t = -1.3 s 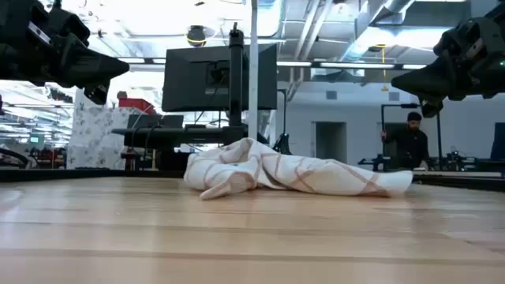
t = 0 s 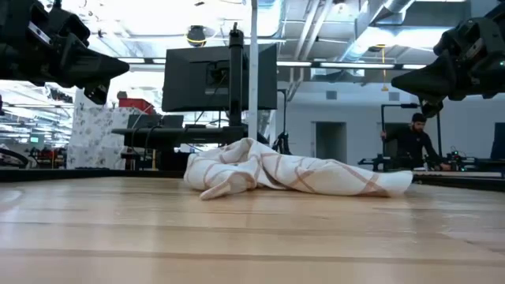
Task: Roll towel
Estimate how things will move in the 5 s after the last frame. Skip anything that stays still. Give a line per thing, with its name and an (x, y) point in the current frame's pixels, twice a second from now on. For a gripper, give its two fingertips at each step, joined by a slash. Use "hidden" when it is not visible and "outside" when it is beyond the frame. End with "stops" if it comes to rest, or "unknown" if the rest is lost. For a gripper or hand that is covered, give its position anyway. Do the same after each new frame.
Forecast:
white towel with orange checks: (288, 171) (288, 171) (288, 171) (288, 171) (288, 171) (229, 171) (196, 169) stops
robot's left gripper: (128, 61)/(128, 61) (128, 61)/(128, 61) (128, 28)/(128, 28) (170, 65)/(170, 65) (207, 141)/(207, 141) (122, 197)/(122, 197) (2, 133)/(2, 133) (122, 89)/(122, 89) (181, 88)/(181, 88) (172, 127)/(172, 127) (181, 123)/(181, 123)
robot's right gripper: (391, 86)/(391, 86) (391, 86)/(391, 86) (391, 86)/(391, 86) (391, 86)/(391, 86) (391, 86)/(391, 86) (391, 86)/(391, 86) (391, 86)/(391, 86) (388, 60)/(388, 60) (307, 75)/(307, 75) (198, 125)/(198, 125) (215, 125)/(215, 125)

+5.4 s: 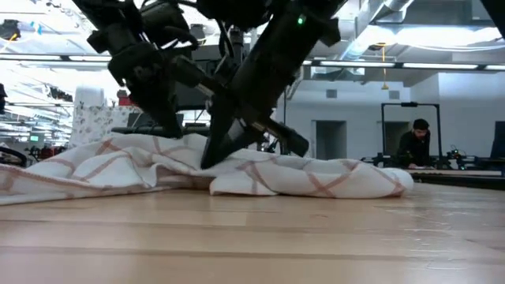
white towel with orange checks: (196, 170) (188, 170) (181, 170) (179, 174) (181, 179) (181, 181) (177, 189) (175, 194) (181, 187) (185, 183) (185, 183)
robot's left gripper: (183, 128)/(183, 128) (194, 165)/(194, 165) (197, 166)/(197, 166) (168, 184)/(168, 184) (193, 110)/(193, 110) (189, 81)/(189, 81) (177, 170)/(177, 170) (141, 177)/(141, 177) (170, 126)/(170, 126) (166, 118)/(166, 118) (166, 117)/(166, 117)
robot's right gripper: (207, 165)/(207, 165) (229, 172)/(229, 172) (242, 200)/(242, 200) (341, 220)/(341, 220) (350, 50)/(350, 50) (321, 94)/(321, 94) (322, 192)/(322, 192) (382, 168)/(382, 168) (338, 123)/(338, 123) (386, 150)/(397, 155) (364, 169)/(385, 188)

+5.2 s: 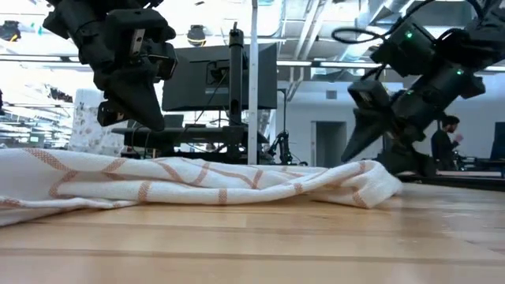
white towel with orange checks: (185, 183) (222, 163) (233, 161) (229, 170) (228, 171) (225, 171) (222, 145) (224, 176) (225, 185) (225, 185) (279, 196)
robot's left gripper: (167, 117)/(167, 117) (182, 65)/(182, 65) (216, 46)/(216, 46) (277, 70)/(280, 54) (309, 167)/(317, 167) (292, 184)/(292, 184) (243, 29)/(243, 29) outside outside (237, 107)/(237, 107) (202, 147)/(202, 147)
robot's right gripper: (343, 161)/(359, 180) (319, 68)/(319, 69) (311, 76)/(311, 76) (316, 79)/(316, 79) (319, 84)/(319, 84) (327, 101)/(327, 101) (365, 135)/(365, 135) (386, 141)/(386, 141) (429, 137)/(436, 148) (375, 115)/(389, 136) (460, 204)/(475, 220)

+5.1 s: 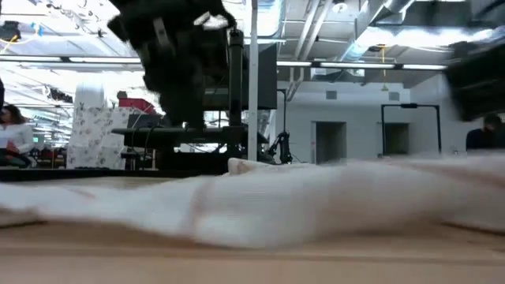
white towel with orange checks: (292, 199) (324, 222) (324, 222) (324, 222) (324, 222) (324, 220) (335, 208) (347, 202) (346, 205) (345, 198) (344, 191)
robot's left gripper: (209, 116)/(209, 116) (242, 78)/(242, 78) (232, 110)/(234, 106) (232, 145)/(241, 138) (227, 129)/(238, 119) (224, 130)/(234, 121) (233, 103)/(240, 93) (236, 93)/(241, 80) stops
robot's right gripper: outside outside (378, 124)/(390, 134) (339, 140)/(346, 142) (343, 179)/(345, 181) (362, 185)/(362, 185) (359, 83)/(359, 84) outside/(500, 134) (421, 89)/(440, 101) (420, 169)/(447, 179) (374, 175)/(386, 184)

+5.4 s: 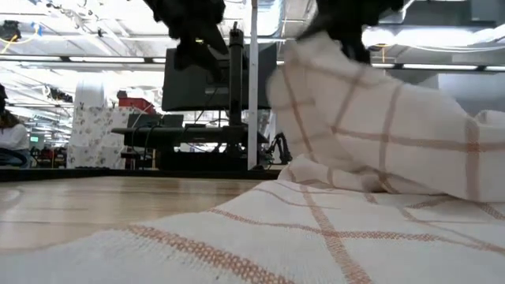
white towel with orange checks: (343, 185) (324, 177) (323, 181) (314, 207) (312, 207) (311, 208) (303, 203) (291, 170) (292, 159) (289, 152) (286, 150)
robot's left gripper: (223, 60)/(228, 43) (214, 67)/(217, 51) (229, 54)/(232, 34) (251, 25)/outside (258, 124)/(260, 99) (277, 192)/(289, 174) (284, 126)/(285, 124) (268, 12)/(268, 12) outside outside outside
robot's right gripper: (299, 41)/(299, 42) (236, 42)/(239, 62) outside/(279, 1) (371, 8)/(361, 40) (452, 43)/(429, 71) outside/(492, 82) outside/(475, 78) (430, 60)/(405, 82) (355, 105)/(337, 127) (319, 71)/(303, 98) (363, 97)/(336, 130)

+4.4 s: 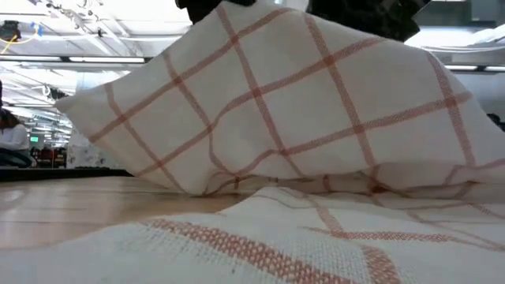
white towel with orange checks: (290, 152) (286, 151) (286, 146) (286, 151) (293, 179) (305, 202) (309, 208) (313, 213) (316, 217) (310, 221) (304, 220)
robot's left gripper: outside outside outside outside (247, 36)/(247, 36) (233, 76)/(234, 76) (225, 63)/(229, 55) (223, 98)/(227, 89) (262, 138)/(270, 129) (251, 187)/(263, 179) (207, 193)/(220, 182)
robot's right gripper: (325, 82)/(309, 107) (344, 86)/(319, 119) (353, 97)/(331, 125) (342, 114)/(342, 115) (343, 97)/(343, 97) (335, 126)/(336, 126) (344, 89)/(352, 101) (362, 151)/(371, 160) (352, 172)/(362, 176) (359, 194)/(365, 195) (377, 170)/(386, 173)

